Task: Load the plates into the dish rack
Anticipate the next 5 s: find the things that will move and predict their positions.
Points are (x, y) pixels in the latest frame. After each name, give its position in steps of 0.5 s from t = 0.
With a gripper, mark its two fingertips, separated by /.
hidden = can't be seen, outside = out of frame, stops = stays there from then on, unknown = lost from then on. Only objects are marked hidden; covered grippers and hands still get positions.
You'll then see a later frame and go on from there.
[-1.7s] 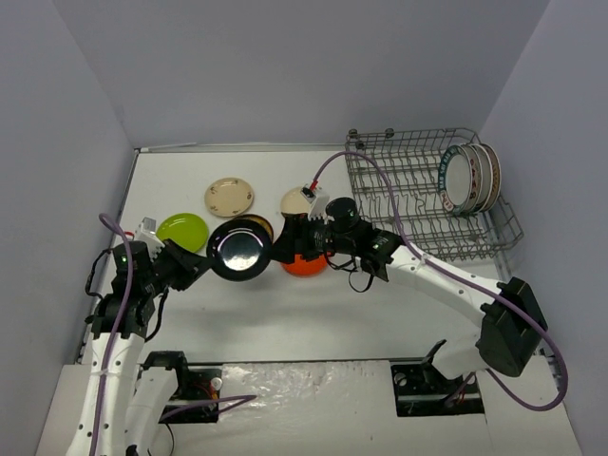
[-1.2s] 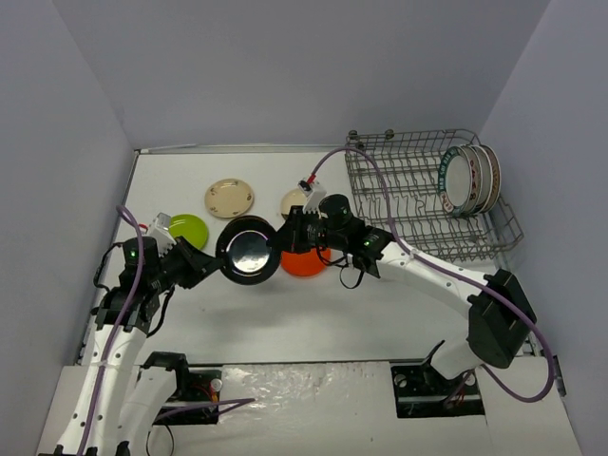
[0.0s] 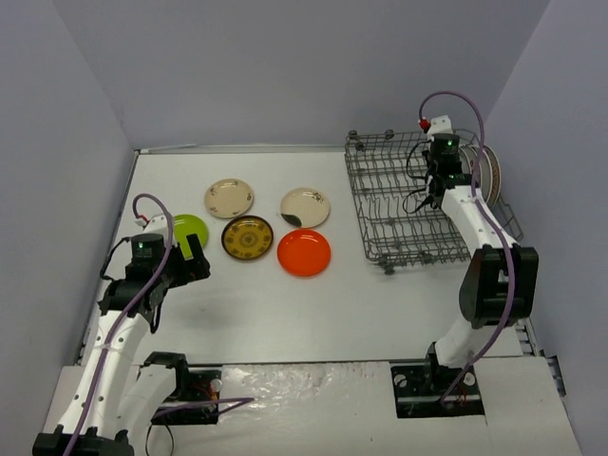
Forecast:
orange plate: (304, 252) (304, 252) (304, 252) (304, 252) (304, 252) (304, 252) (304, 252) (304, 252) (301, 252) (306, 240) (386, 189)
robot's right gripper: (453, 169)/(453, 169) (455, 162)/(456, 162) (455, 170)/(456, 169) (452, 174)/(456, 173) (443, 176)/(461, 173) (388, 158)/(420, 158) (318, 251)/(342, 257) (319, 256)/(335, 264) (323, 260)/(326, 262) (331, 256)/(331, 256) (417, 173)/(417, 173)

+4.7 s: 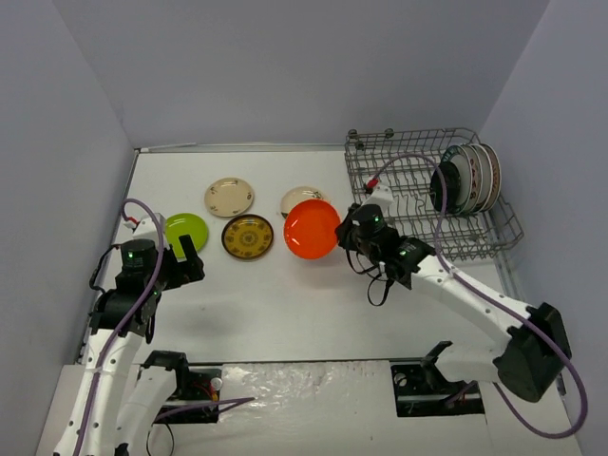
orange plate: (313, 229) (415, 173) hidden hidden hidden (438, 186) stops
yellow patterned plate with brown rim: (248, 237) (248, 237) (248, 237) (248, 237) (248, 237) (248, 237) (248, 237) (248, 237) (248, 237) (252, 237) (305, 196)
robot's right gripper: (340, 229)/(340, 229) (440, 172)/(440, 172) (456, 159)/(456, 159) (454, 168)/(454, 168) (447, 175)/(449, 175) (430, 169)/(451, 165) (321, 185)/(347, 185) (270, 245)/(290, 251) (259, 240)/(273, 248) (269, 244)/(269, 244) (308, 224)/(308, 224)

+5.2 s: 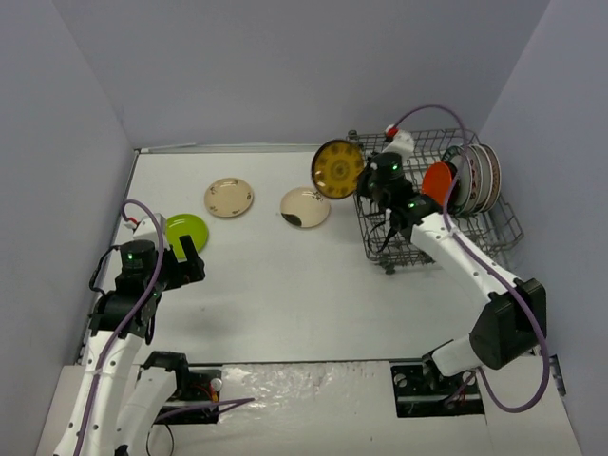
yellow patterned plate with brown rim: (338, 169) hidden hidden hidden hidden (428, 191) stops
lime green plate: (181, 235) (181, 235) (181, 235) (181, 235) (181, 235) (181, 235) (181, 235) (188, 233) (201, 229) (232, 224) (263, 236)
robot's left gripper: (168, 269)/(201, 261) (167, 269)/(201, 261) (167, 269)/(201, 261) (167, 269)/(200, 261) (167, 269)/(200, 261) (176, 268)/(203, 249) (173, 267)/(185, 245) (177, 249)/(180, 241) (181, 251)/(181, 251) (208, 237)/(208, 237) (236, 245)/(236, 245)
robot's right gripper: (361, 178)/(361, 178) (451, 166)/(451, 166) (447, 176)/(447, 176) (439, 188)/(439, 188) (417, 180)/(436, 178) (403, 157)/(441, 162) (378, 216)/(407, 216) (380, 224)/(409, 224) (372, 227)/(401, 226) (329, 231)/(355, 230) (295, 228)/(312, 226)

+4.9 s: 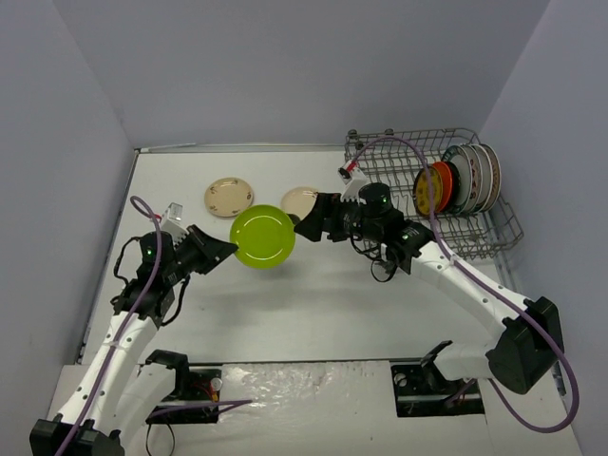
lime green plate: (262, 236) (270, 238) (303, 224) (372, 193) hidden hidden hidden hidden (416, 187) stops
robot's left gripper: (235, 246)/(235, 246) (242, 247)/(242, 247) (235, 250)/(248, 242) (182, 249)/(215, 241) (163, 260)/(199, 256) (162, 258)/(197, 254) (161, 258)/(197, 254) (164, 258)/(199, 254) (195, 234)/(224, 222) (208, 224)/(224, 203) (221, 212)/(224, 207)
robot's right gripper: (297, 228)/(317, 226) (293, 231)/(299, 230) (307, 229)/(307, 229) (400, 177)/(400, 177) (438, 169)/(438, 169) (432, 173)/(432, 173) (424, 179)/(427, 178) (421, 169)/(446, 166) (418, 160)/(457, 164) (380, 209)/(410, 210) (370, 216)/(397, 216)

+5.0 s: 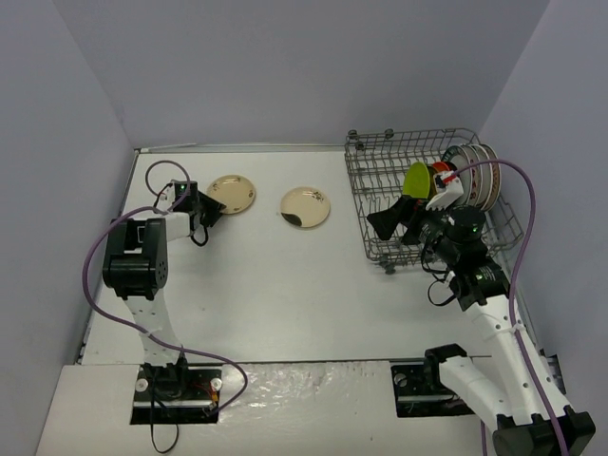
cream plate with floral rim: (231, 195) (233, 204) (271, 203) (273, 218) (287, 220) (351, 189) hidden hidden (409, 193) stops
robot's left gripper: (222, 212)/(224, 207) (218, 219)/(218, 219) (246, 214)/(246, 214) (245, 227)/(245, 227) (242, 240)/(249, 235) (189, 255)/(222, 248) (177, 260)/(211, 254) (177, 259)/(211, 254) (182, 258)/(215, 253) (229, 237)/(254, 224) (274, 222)/(288, 209)
robot's right gripper: (370, 216)/(397, 216) (363, 218)/(389, 218) (313, 233)/(336, 229) (295, 223)/(312, 221) (304, 219)/(304, 219) (390, 180)/(390, 180) (432, 177)/(432, 177) (422, 185)/(422, 185) (404, 185)/(426, 183) (409, 158)/(449, 161) (392, 216)/(425, 213)

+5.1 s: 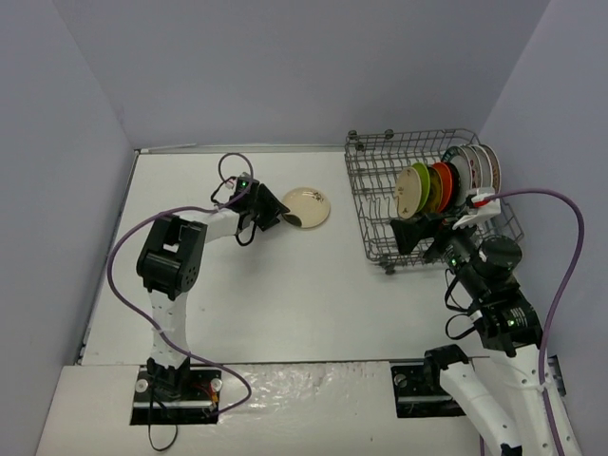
cream plate with dark green patch: (305, 206) (305, 207) (307, 211) (310, 216) (309, 220) (326, 214) (394, 182) hidden hidden hidden (393, 195)
robot's left gripper: (280, 218)/(288, 210) (289, 214)/(289, 214) (276, 223)/(276, 223) (283, 217)/(283, 217) (280, 220)/(280, 220) (253, 240)/(279, 233) (178, 255)/(214, 251) (165, 260)/(201, 255) (168, 259)/(203, 255) (168, 259)/(203, 254) (163, 257)/(200, 252)
robot's right gripper: (394, 218)/(427, 215) (392, 224)/(425, 220) (369, 222)/(398, 221) (328, 224)/(351, 223) (333, 217)/(336, 217) (353, 210)/(353, 210) (423, 172)/(423, 172) (424, 172)/(424, 172) (415, 180)/(415, 180) (401, 187)/(414, 185) (404, 157)/(442, 157)

